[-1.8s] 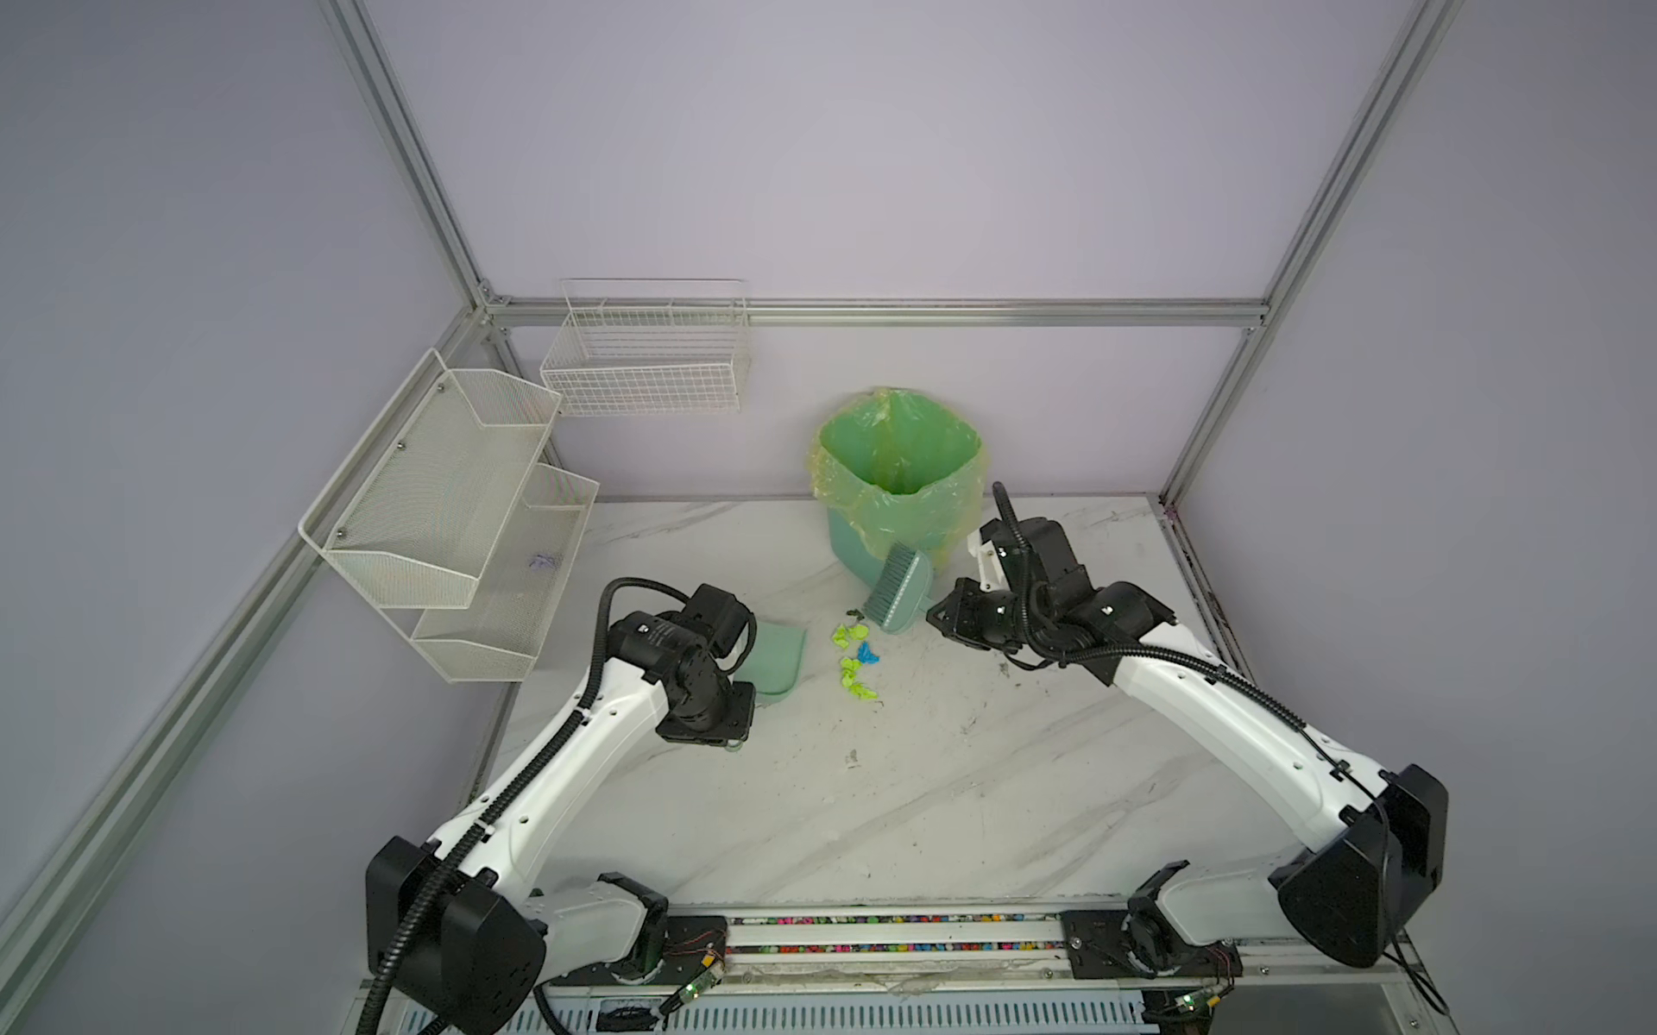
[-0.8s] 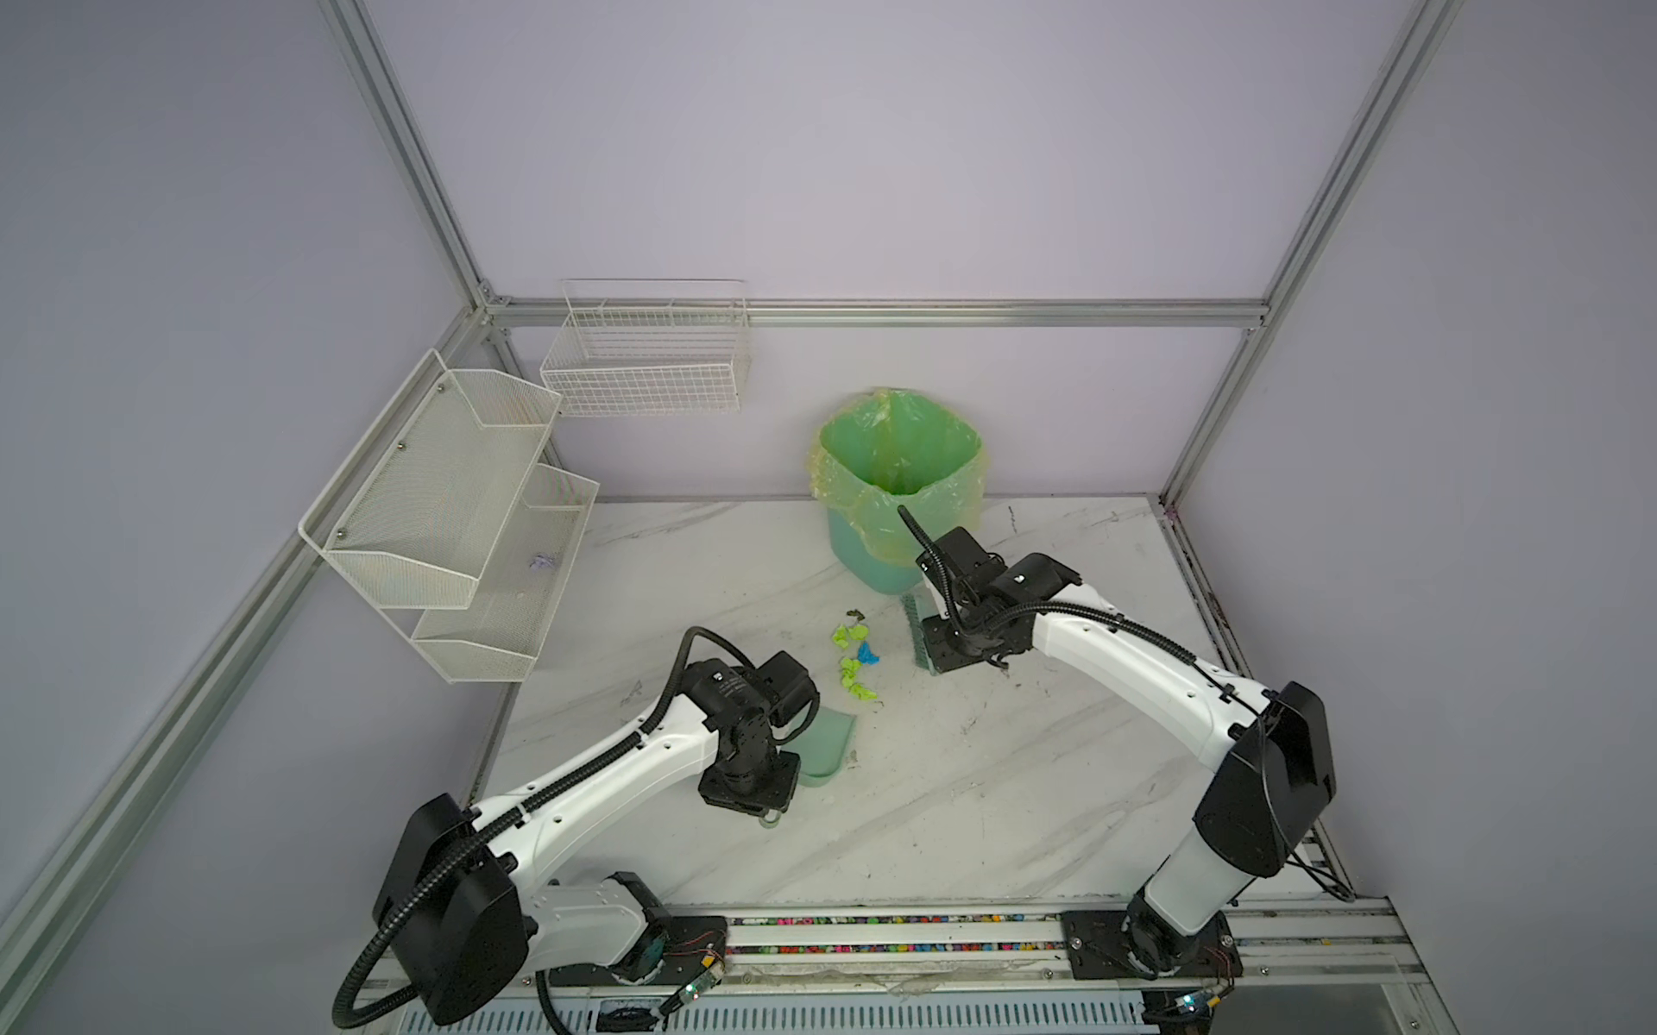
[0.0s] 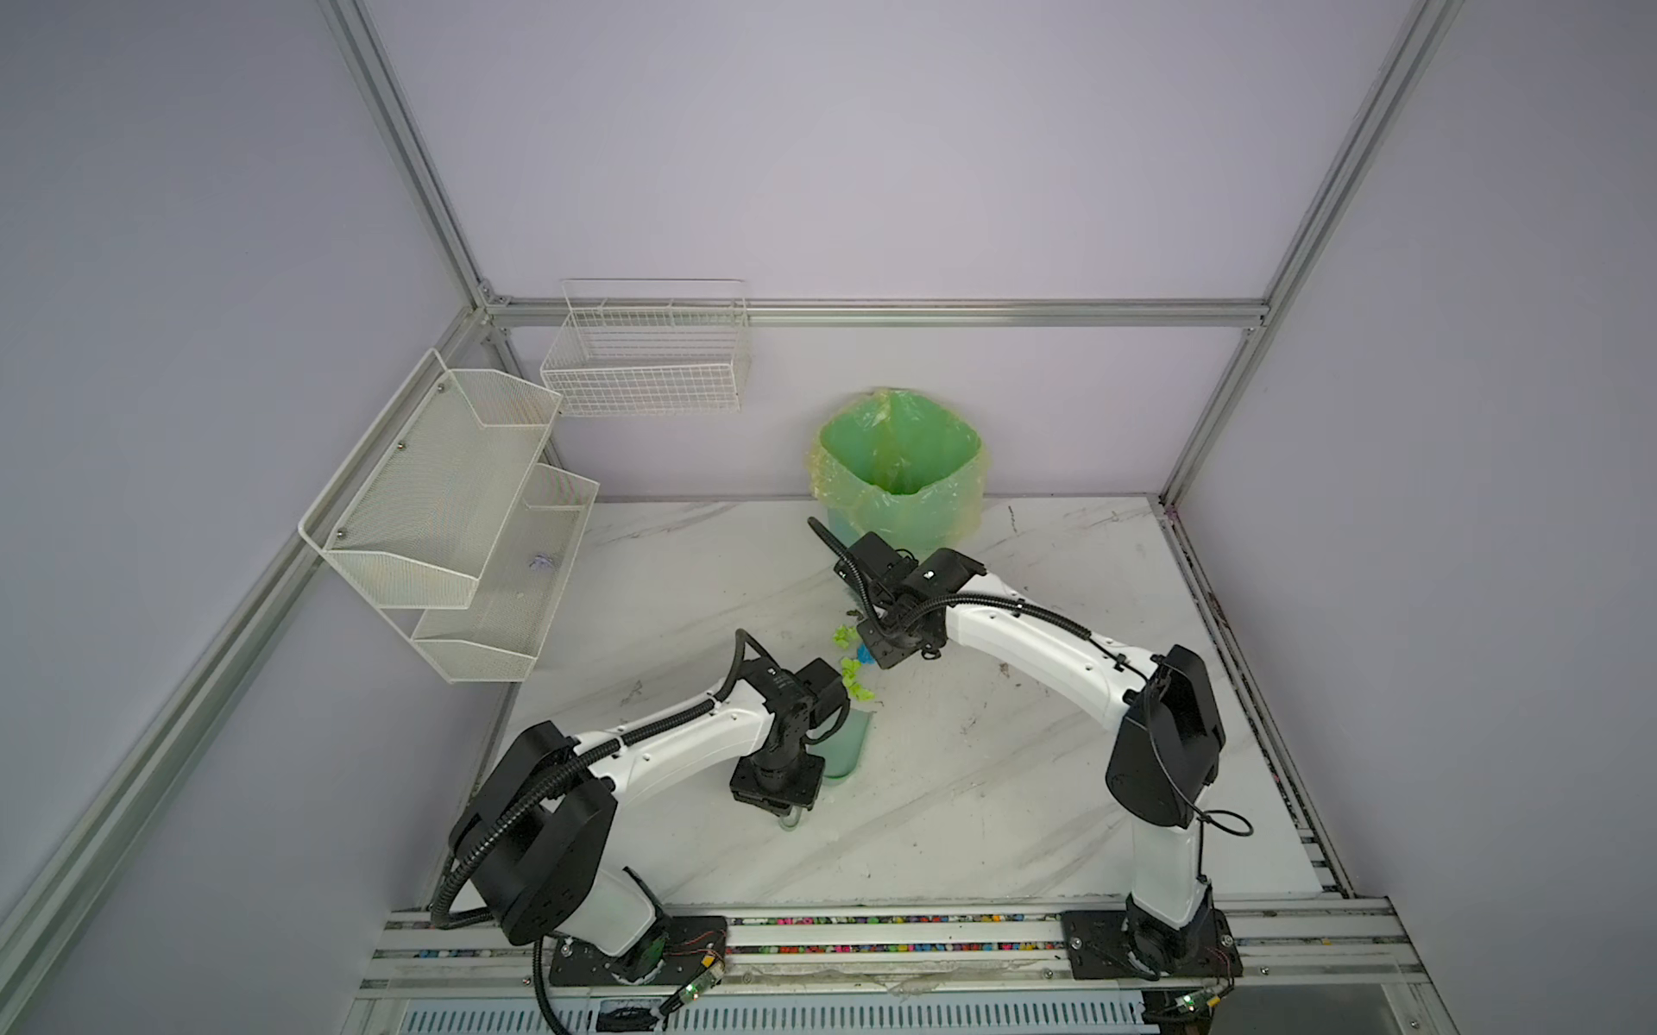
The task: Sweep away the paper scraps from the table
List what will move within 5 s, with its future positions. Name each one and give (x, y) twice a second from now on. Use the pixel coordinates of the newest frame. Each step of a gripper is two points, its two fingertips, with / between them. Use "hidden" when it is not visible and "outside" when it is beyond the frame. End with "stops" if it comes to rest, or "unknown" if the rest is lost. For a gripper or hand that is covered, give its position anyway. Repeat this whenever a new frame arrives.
green dustpan: (834, 745) (829, 741) (825, 742) (816, 749) (807, 750) (801, 744) (793, 732) (785, 718) (777, 704) (778, 616) (785, 533)
green hand brush: (865, 616) (837, 644) (841, 633) (833, 614) (822, 632) (814, 672) (828, 657) (848, 627) (867, 598) (900, 626) (928, 654)
blue paper scrap: (862, 655) hidden (826, 673) (823, 671) hidden hidden hidden hidden hidden hidden hidden
lime paper scrap: (841, 637) (807, 641) stops
lime paper scrap: (852, 637) hidden (808, 644) (808, 644) hidden hidden hidden hidden hidden hidden (787, 686)
lime paper scrap: (849, 668) hidden hidden (821, 691) hidden hidden hidden hidden hidden hidden (779, 714)
lime paper scrap: (860, 688) (855, 718) (841, 743) (829, 752) (820, 753) (814, 749) (806, 737) (798, 724) (790, 712) (793, 631) (799, 554)
robot's left gripper: (784, 811)/(786, 812) (785, 807)/(786, 807) (779, 805)/(780, 805) (771, 813)/(772, 813) (764, 817)/(765, 817) (760, 818)/(761, 818) (760, 818)/(761, 818) (752, 801)/(753, 802) (733, 774)/(735, 775) (726, 691)/(727, 691) (745, 601)/(746, 601)
robot's right gripper: (891, 641)/(896, 637) (861, 677)/(867, 673) (873, 668)/(879, 664) (853, 639)/(859, 635) (844, 680)/(848, 676) (846, 703)/(851, 698) (834, 670)/(839, 666) (830, 635)/(835, 631) (891, 627)/(897, 625) (931, 661)/(938, 659) (951, 681)/(958, 679)

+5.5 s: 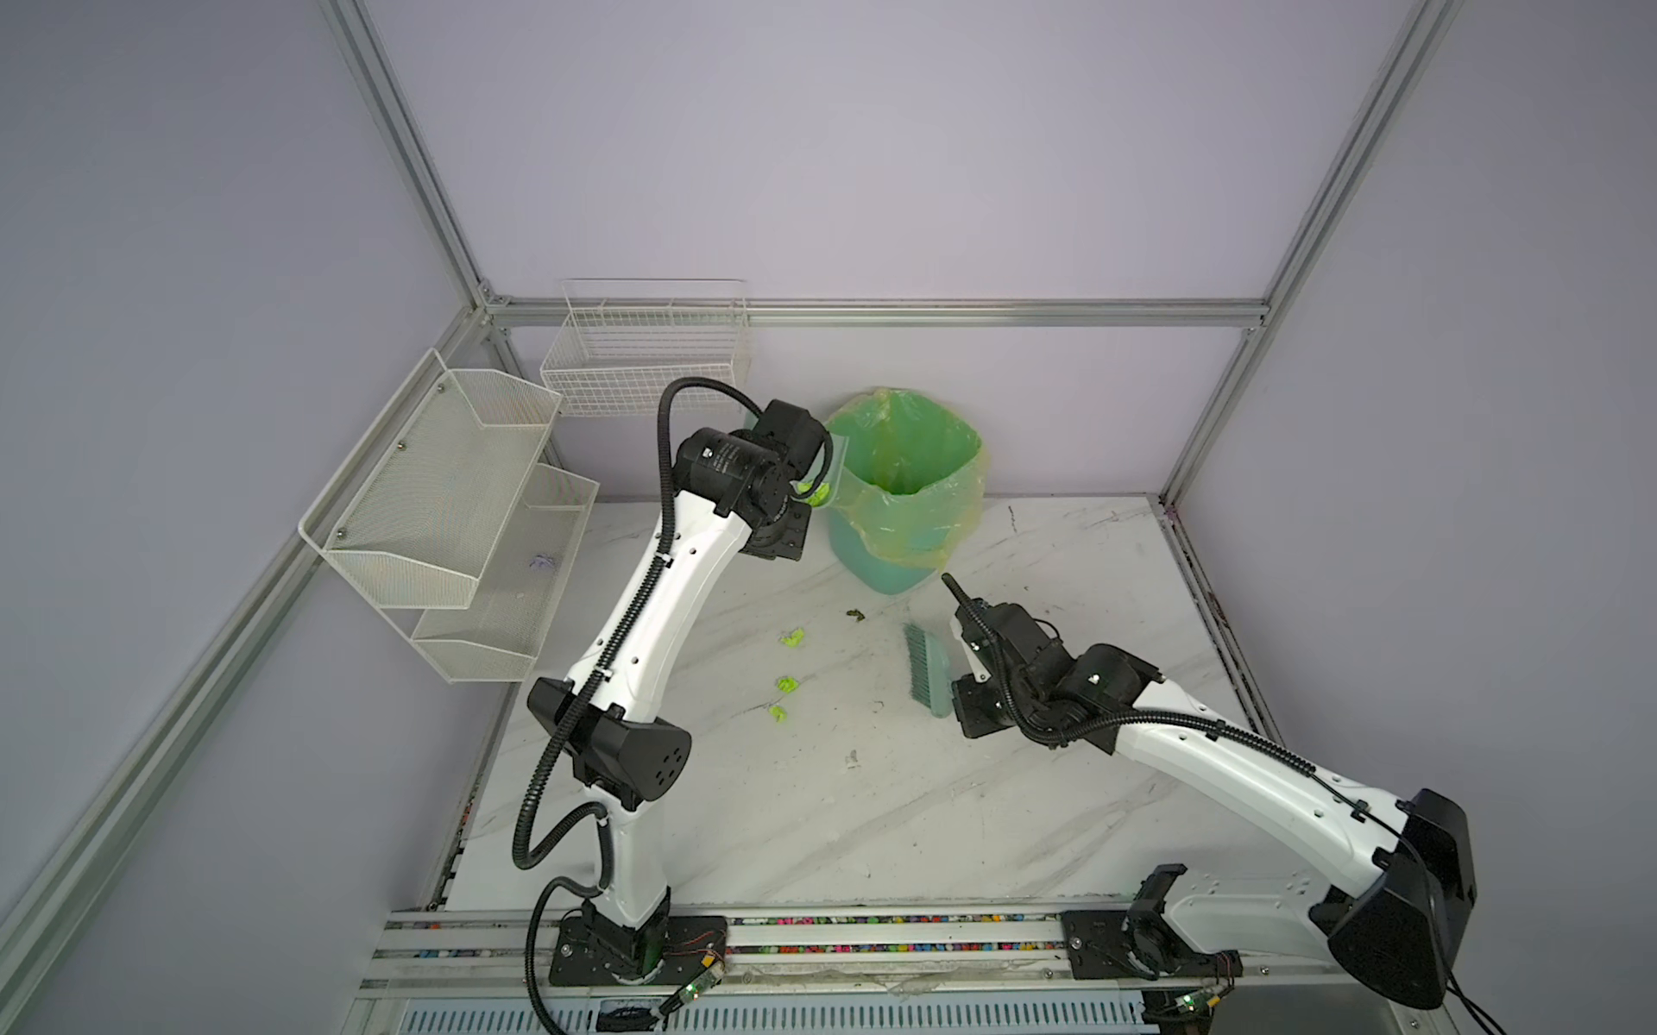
green dustpan: (810, 474) (800, 433) (818, 417) (845, 410) (873, 403) (879, 401) (878, 408) (878, 427) (871, 418) stops
blue paper scrap: hidden hidden hidden hidden (873, 419) (871, 426) (871, 440) (872, 463) stops
lime paper scrap: (816, 494) (826, 459) hidden hidden hidden hidden hidden hidden hidden hidden hidden
robot's left gripper: (765, 538)/(766, 539) (772, 506)/(773, 506) (780, 469)/(781, 470) (808, 454)/(808, 454) (838, 456)/(839, 457) (840, 442)/(840, 443) (836, 431)/(836, 432) (840, 459)/(840, 460) (830, 456)/(830, 457) stops

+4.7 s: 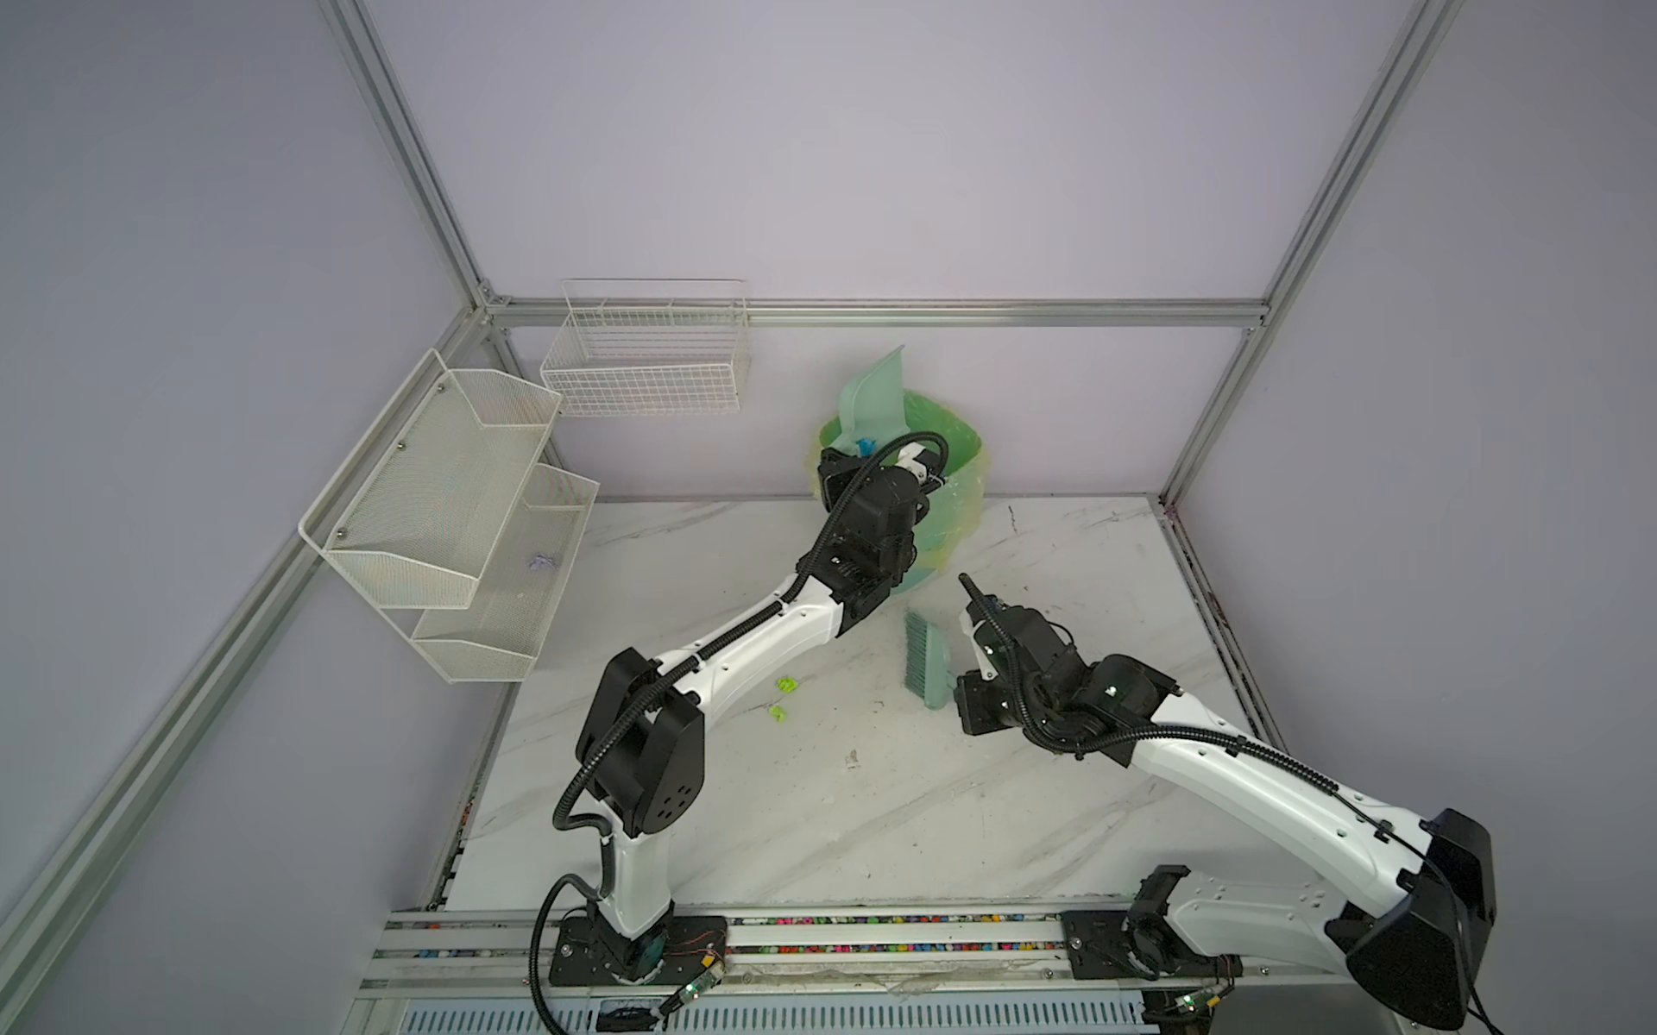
green dustpan: (873, 409) (867, 422) (857, 409) (859, 403) (861, 397) (860, 392) (858, 390) (845, 387) (771, 381) (745, 501) (731, 651)
green hand brush: (932, 662) (937, 652) (984, 556) (961, 498) (938, 439) (923, 405) (931, 407) (963, 412) (950, 414) (908, 470) (859, 539)
robot's left gripper: (829, 448)/(829, 449) (825, 461)/(825, 462) (810, 458)/(811, 459) (811, 430)/(811, 431) (820, 442)/(820, 442) (823, 446)/(824, 447) (823, 439)/(824, 440) (820, 435)/(821, 436) (749, 436)/(750, 437) (683, 598)/(684, 598) (676, 722)/(677, 722)
robot's right gripper: (957, 695)/(963, 694) (961, 687)/(968, 686) (1007, 607)/(1015, 607) (998, 487)/(1005, 488) (955, 448)/(959, 450) (931, 456)/(935, 459) (940, 449)/(945, 451) (980, 447)/(986, 449) (988, 456)/(993, 457) (878, 550)/(884, 549) (860, 599)/(866, 596)

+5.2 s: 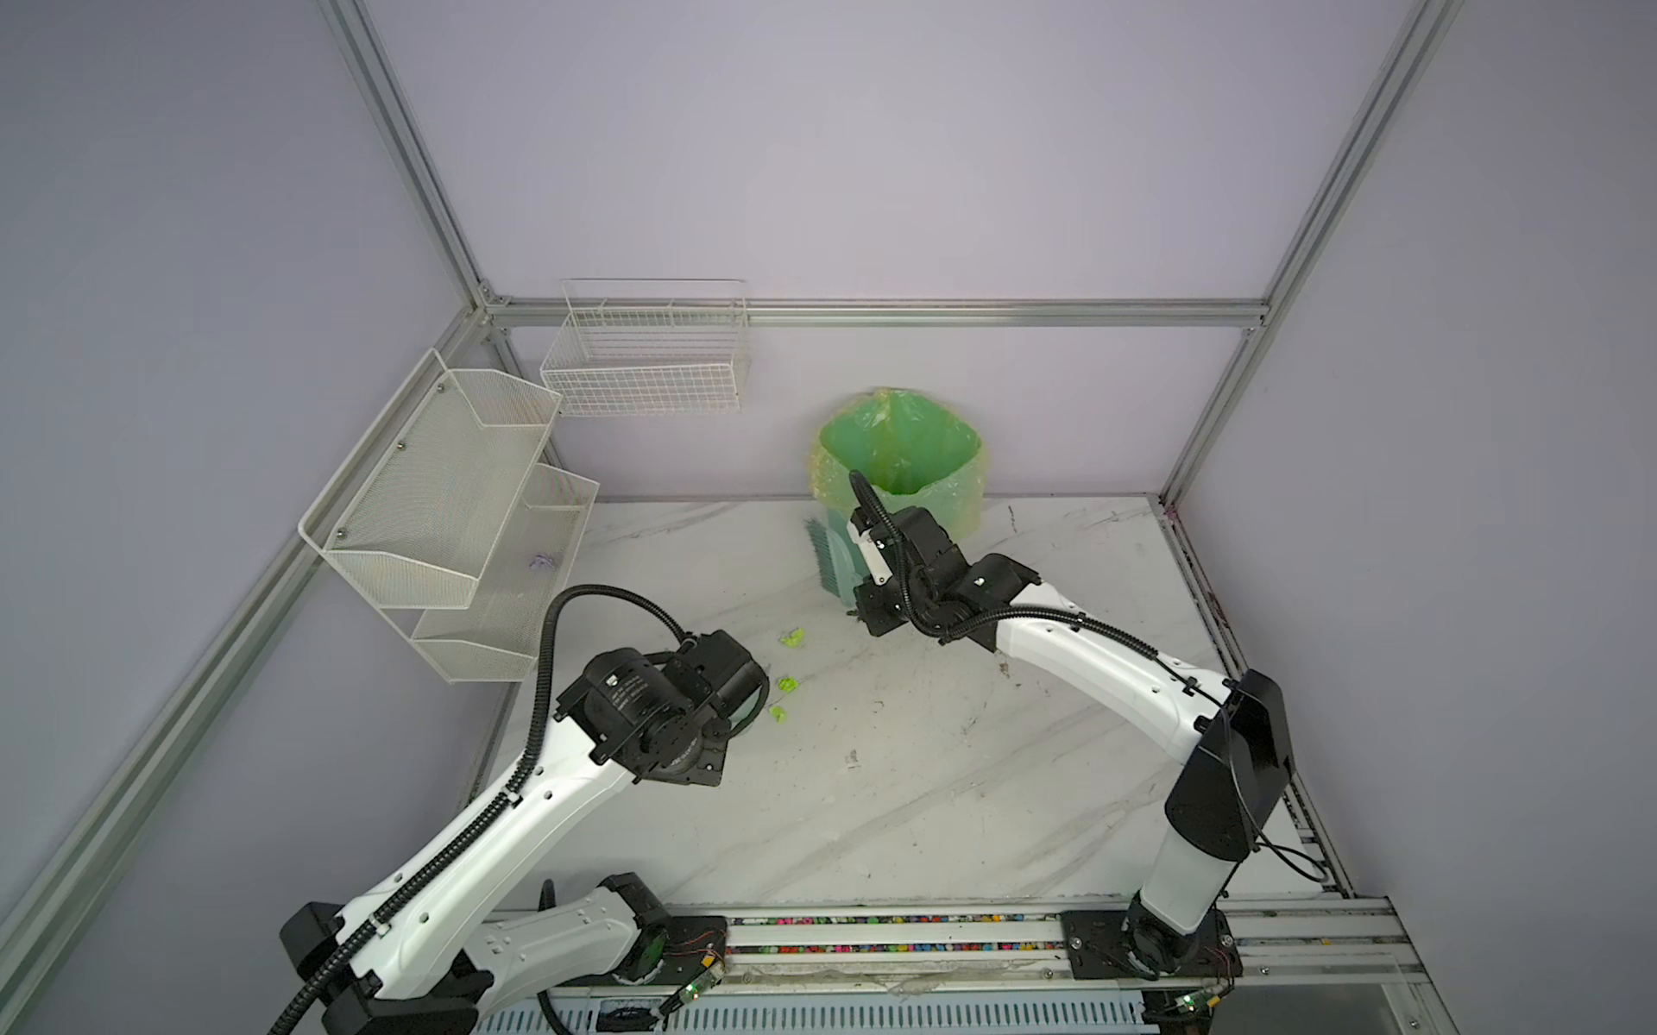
green dustpan: (725, 712) (757, 755) (780, 763) hidden hidden hidden hidden hidden hidden hidden (761, 688)
green hand brush: (839, 567) (811, 567) (787, 592) (786, 627) (785, 686) (791, 696) (799, 692) (808, 688) (810, 673) (898, 637) (916, 652)
robot's left gripper: (682, 754)/(684, 754) (721, 809)/(722, 809) (739, 820)/(740, 820) (740, 825)/(741, 825) (743, 825)/(744, 825) (756, 817)/(757, 817) (751, 819)/(752, 819) (750, 819)/(751, 819) (749, 817)/(750, 817) (738, 795)/(740, 795) (742, 759)/(744, 759)
robot's right gripper: (861, 596)/(867, 593) (841, 594)/(846, 590) (818, 609)/(822, 605) (817, 651)/(820, 646) (817, 712)/(820, 706) (832, 695)/(837, 690) (851, 660)/(856, 656) (841, 714)/(846, 710) (853, 705)/(858, 702) (925, 675)/(931, 674) (942, 687)/(948, 686)

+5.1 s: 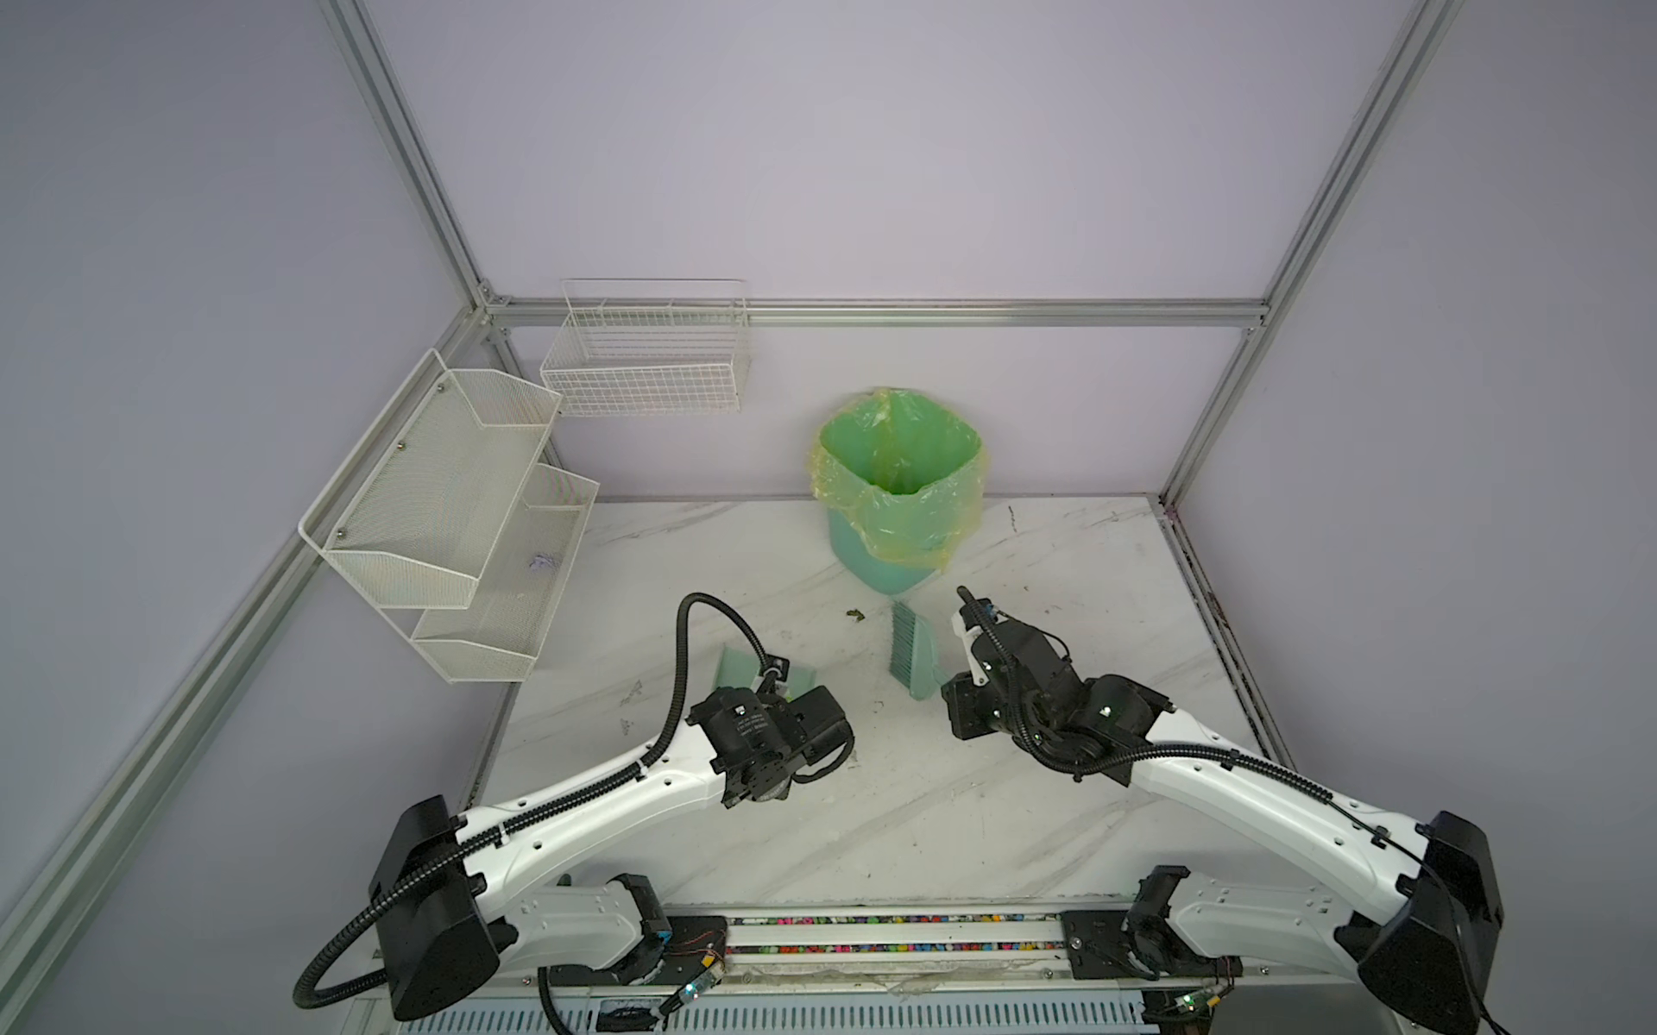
green dustpan: (761, 688) (764, 652) (784, 561) (808, 493) (832, 424) (859, 389) (886, 409) (887, 435) (874, 448) (830, 462) (787, 476)
lime paper scrap: hidden (805, 642) (826, 549) (843, 491) (860, 433) (884, 410) (900, 431) (898, 463) (896, 481) hidden hidden
lime paper scrap: hidden (798, 655) (818, 564) (837, 503) (856, 443) (879, 420) (895, 441) (892, 471) (896, 484) hidden hidden
lime paper scrap: hidden (803, 668) (823, 580) hidden hidden hidden hidden hidden hidden hidden hidden
robot's left gripper: (742, 753)/(743, 753) (743, 719)/(744, 720) (760, 627)/(762, 627) (790, 521)/(792, 522) (824, 451)/(825, 452) (849, 439)/(849, 440) (863, 447)/(864, 448) (861, 446)/(861, 446) (840, 477)/(840, 478) (811, 424)/(812, 425) (745, 474)/(746, 475)

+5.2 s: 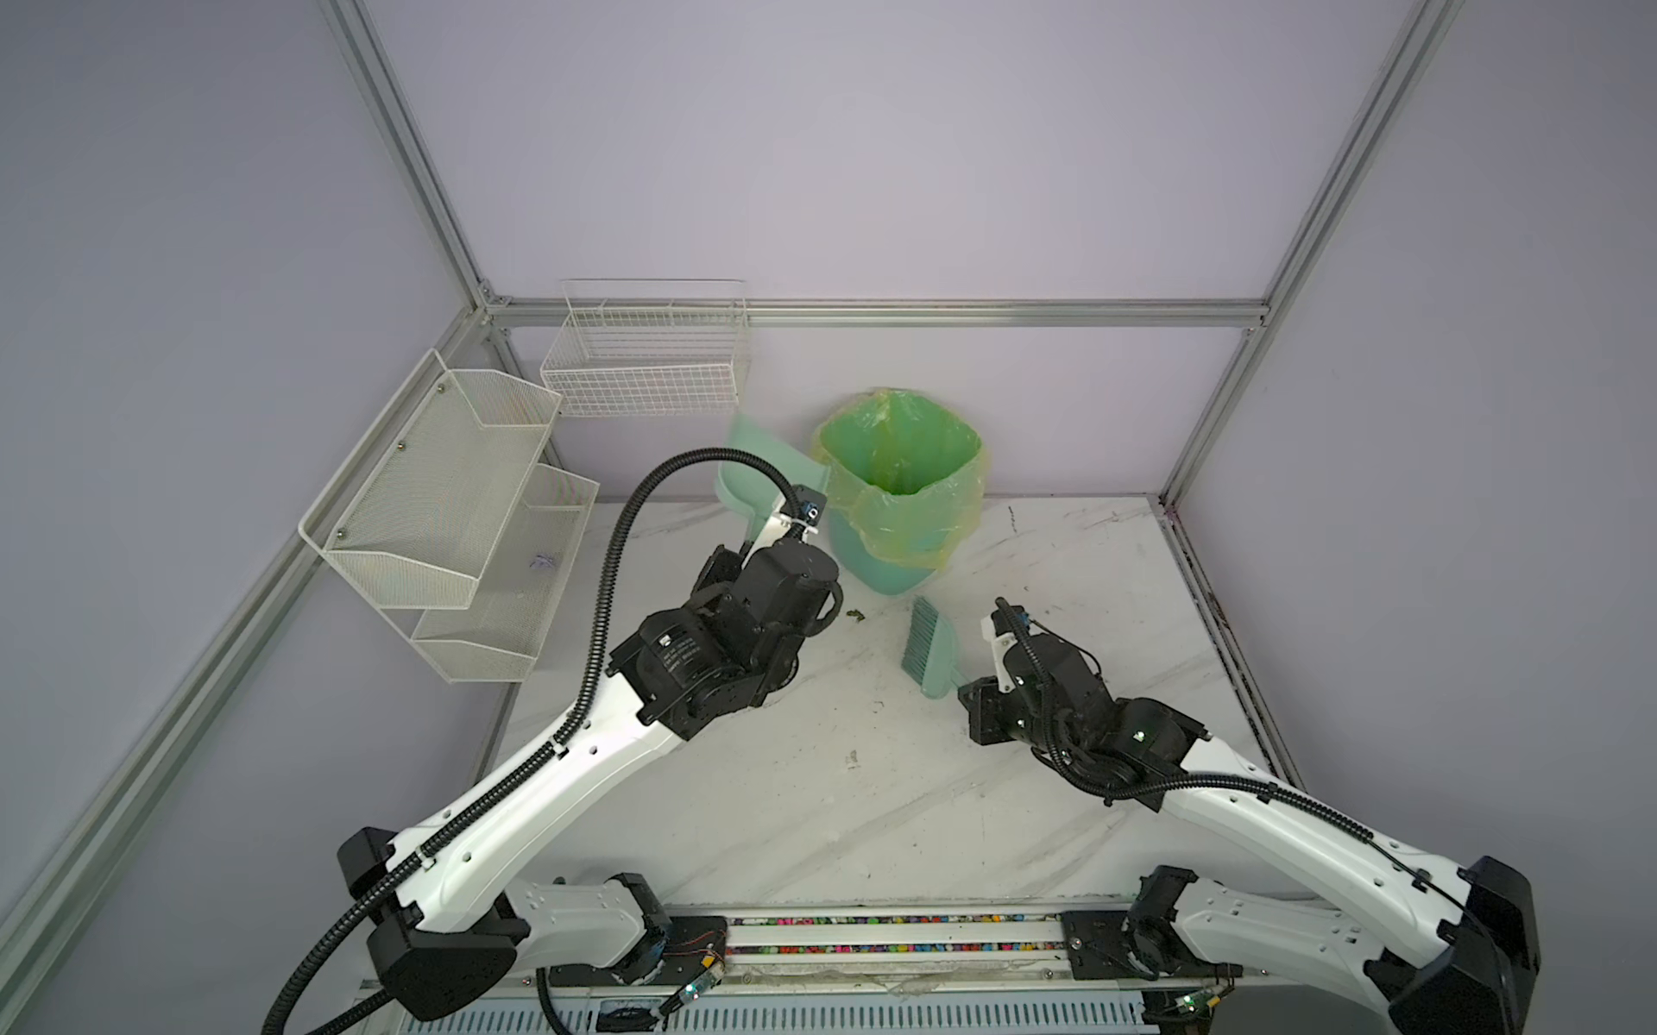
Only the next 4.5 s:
green dustpan: (769, 481) (751, 637) (741, 730) stops
green hand brush: (935, 652) (928, 639) (898, 640) (832, 669) (766, 707) (751, 714) stops
robot's left gripper: (749, 545)/(750, 545) (763, 665)/(764, 666) (758, 689)/(763, 690) (691, 686)/(721, 680) (660, 701)/(710, 686) (648, 692)/(718, 671) (637, 667)/(706, 643) (611, 646)/(677, 625) stops
robot's right gripper: (961, 692)/(967, 692) (979, 670)/(985, 671) (935, 679)/(940, 680) (855, 709)/(859, 709) (802, 735)/(806, 735) (785, 727)/(810, 729) (861, 650)/(904, 655) (979, 590)/(1040, 596) (1054, 602)/(1122, 613) (1089, 596)/(1151, 618)

